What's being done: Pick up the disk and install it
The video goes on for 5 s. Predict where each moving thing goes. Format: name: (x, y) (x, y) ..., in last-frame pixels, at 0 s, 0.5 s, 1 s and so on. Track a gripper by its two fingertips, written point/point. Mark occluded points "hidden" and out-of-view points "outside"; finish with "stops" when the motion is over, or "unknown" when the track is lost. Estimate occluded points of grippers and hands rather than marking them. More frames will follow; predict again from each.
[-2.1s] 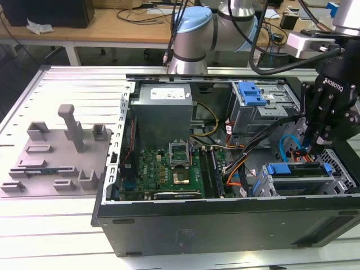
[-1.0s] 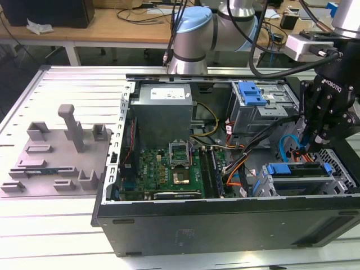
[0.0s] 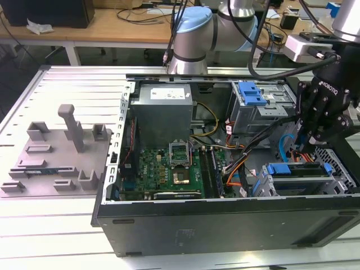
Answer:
black SATA power connector: (297, 148) (296, 147) (295, 146) (295, 146) (295, 146) (295, 147) (296, 148) (297, 150) (299, 153) stops
gripper: (300, 145)/(305, 152) (298, 143)/(303, 151) (298, 143)/(303, 151) (298, 143)/(303, 151) (298, 143)/(303, 150) (300, 146)/(301, 148) (300, 146)/(301, 148) (302, 149)/(304, 152) (304, 155)/(306, 157) stops

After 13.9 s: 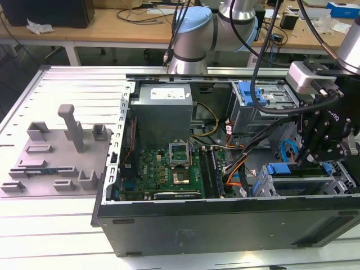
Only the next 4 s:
gripper: (301, 164)/(302, 166) (301, 161)/(304, 167) (302, 160)/(305, 166) (303, 158)/(306, 164) (306, 154)/(309, 160) (309, 148)/(313, 155) (303, 146)/(307, 152) (289, 148)/(292, 153) (284, 151)/(284, 151)

